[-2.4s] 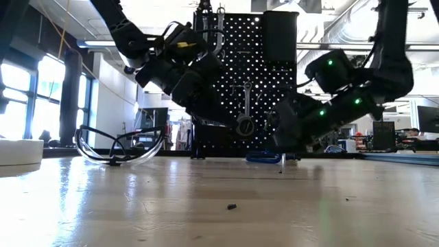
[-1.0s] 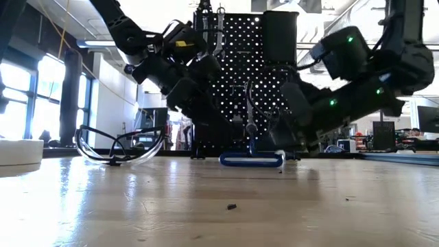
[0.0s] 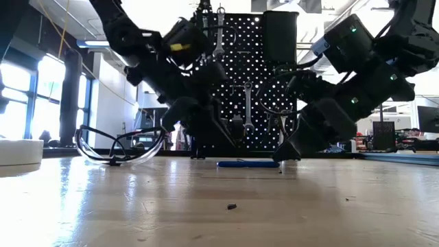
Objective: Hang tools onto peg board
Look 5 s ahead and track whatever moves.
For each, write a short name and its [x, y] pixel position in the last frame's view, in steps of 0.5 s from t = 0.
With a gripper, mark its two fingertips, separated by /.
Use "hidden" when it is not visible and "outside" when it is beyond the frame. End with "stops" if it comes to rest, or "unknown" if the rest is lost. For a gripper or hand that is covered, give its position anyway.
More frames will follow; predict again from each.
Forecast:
blue T-handle hex key: [248, 163] [248, 164] [244, 164] [235, 165] [204, 167] [214, 170] [224, 173] [233, 176] [235, 174] [236, 173] [240, 170]
clear safety glasses: [119, 145] [119, 145] [119, 145] [118, 146] [113, 146] [109, 145] [105, 145] [101, 144] stops
left gripper: [231, 149]/[236, 146] [229, 161]/[235, 159] [230, 164]/[236, 162] [230, 160]/[236, 158] [229, 141]/[235, 137] [231, 151]/[237, 145] [234, 161]/[240, 153] [236, 171]/[243, 161] [238, 171]/[243, 165] [240, 172]/[244, 168] [248, 172]/[251, 169]
right gripper: [272, 157]/[276, 162] [274, 159]/[278, 167] [268, 161]/[272, 168] [261, 161]/[266, 167] [263, 157]/[267, 162] [264, 145]/[269, 150] [265, 132]/[271, 139] [266, 119]/[273, 128] [272, 140]/[284, 149] [279, 161]/[295, 169] [283, 167]/[297, 174]

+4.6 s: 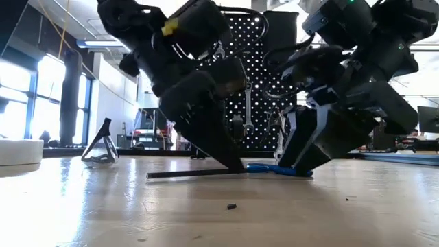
blue T-handle hex key: [237, 172] [241, 169] [237, 167] [246, 156] [246, 155] [237, 167] [235, 167] [238, 167] [244, 167] [247, 163] [250, 148]
left gripper: [240, 172]/[244, 169] [250, 172]/[253, 169] [244, 170]/[248, 167] [249, 153]/[253, 149] [244, 145]/[250, 142] [230, 154]/[237, 150] [234, 165]/[241, 162] [239, 169]/[245, 166] [244, 169]/[249, 166] [248, 164]/[253, 160] [252, 147]/[257, 143]
right gripper: [280, 165]/[298, 174] [283, 167]/[296, 174] [310, 128]/[314, 132] [308, 132]/[310, 140] [306, 134]/[307, 145] [302, 132]/[302, 145] [281, 136]/[288, 155] [273, 132]/[285, 157] [278, 126]/[294, 159] [284, 126]/[303, 163] [275, 129]/[293, 160]

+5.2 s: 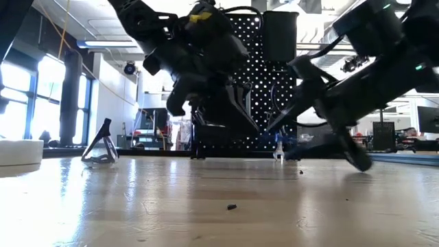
blue T-handle hex key: [252, 139] [258, 167] [261, 167] [261, 167] [260, 167] [243, 166] [230, 165] [230, 165] [233, 165] [240, 165] [242, 165]
left gripper: [254, 137]/[260, 133] [256, 134]/[261, 130] [227, 146]/[235, 142] [237, 148]/[246, 143] [237, 163]/[246, 159] [230, 167]/[240, 165] [227, 168]/[235, 165] [226, 168]/[233, 165] [221, 167]/[228, 165] [227, 167]/[233, 165] [231, 167]/[236, 164]
right gripper: [266, 131]/[284, 156] [270, 152]/[274, 158] [279, 158]/[284, 165] [292, 151]/[298, 159] [285, 160]/[295, 169] [275, 161]/[286, 168] [275, 162]/[284, 166] [279, 156]/[286, 163] [276, 143]/[287, 158] [270, 137]/[286, 161] [254, 134]/[272, 162]

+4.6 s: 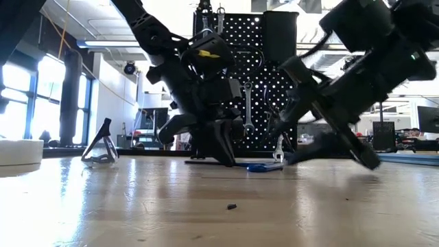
blue T-handle hex key: [242, 165] [242, 165] [244, 162] [251, 160] [242, 163] [240, 166] [240, 166] [248, 166] [252, 166] stops
left gripper: [229, 167]/[235, 165] [232, 167]/[237, 164] [235, 162]/[240, 159] [240, 156]/[245, 153] [228, 163]/[234, 161] [233, 155]/[242, 152] [244, 164]/[253, 161] [251, 161]/[261, 158] [254, 153]/[262, 150] [248, 161]/[255, 157] [246, 167]/[255, 163]
right gripper: [269, 136]/[286, 163] [250, 133]/[268, 162] [267, 141]/[285, 168] [274, 150]/[297, 170] [272, 150]/[293, 170] [271, 151]/[292, 170] [271, 151]/[292, 170] [272, 149]/[292, 169] stops

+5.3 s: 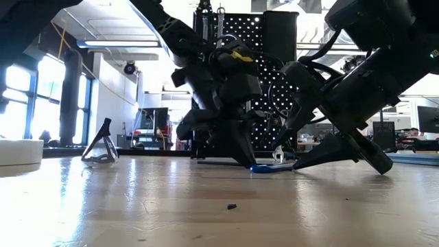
blue T-handle hex key: [253, 166] [258, 166] [260, 165] [254, 165] [242, 167] [244, 168] [247, 169] [249, 169] stops
left gripper: [250, 169]/[256, 165] [257, 150]/[263, 146] [246, 150]/[252, 147] [229, 164]/[236, 162] [230, 166]/[237, 164] [245, 167]/[250, 165] [254, 168]/[259, 165] [260, 168]/[265, 164] [264, 163]/[269, 159] [266, 160]/[272, 157] [269, 166]/[274, 163]
right gripper: [272, 147]/[292, 167] [273, 147]/[295, 168] [278, 149]/[299, 169] [275, 152]/[296, 168] [268, 152]/[287, 164] [264, 150]/[281, 162] [275, 149]/[291, 159] [301, 158]/[316, 165] [312, 163]/[325, 169] [309, 163]/[323, 169] [308, 162]/[321, 169]

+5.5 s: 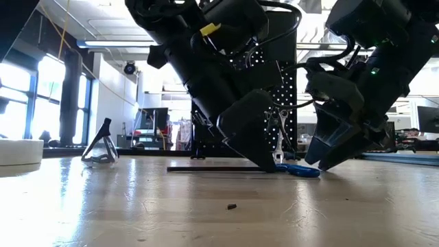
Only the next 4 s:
blue T-handle hex key: [252, 169] [252, 169] [253, 169] [255, 169] [256, 170] [251, 170] [246, 169] [241, 168] [240, 169]
left gripper: [271, 172]/[276, 169] [272, 172]/[277, 169] [273, 172]/[279, 169] [268, 153]/[275, 149] [277, 170]/[283, 166] [273, 171]/[279, 168] [267, 169]/[272, 166] [258, 169]/[263, 166] [249, 168]/[254, 164]
right gripper: [307, 162]/[320, 169] [305, 146]/[320, 167] [298, 150]/[315, 169] [289, 146]/[305, 166] [288, 146]/[305, 166] [290, 147]/[307, 168] [293, 149]/[310, 170] stops

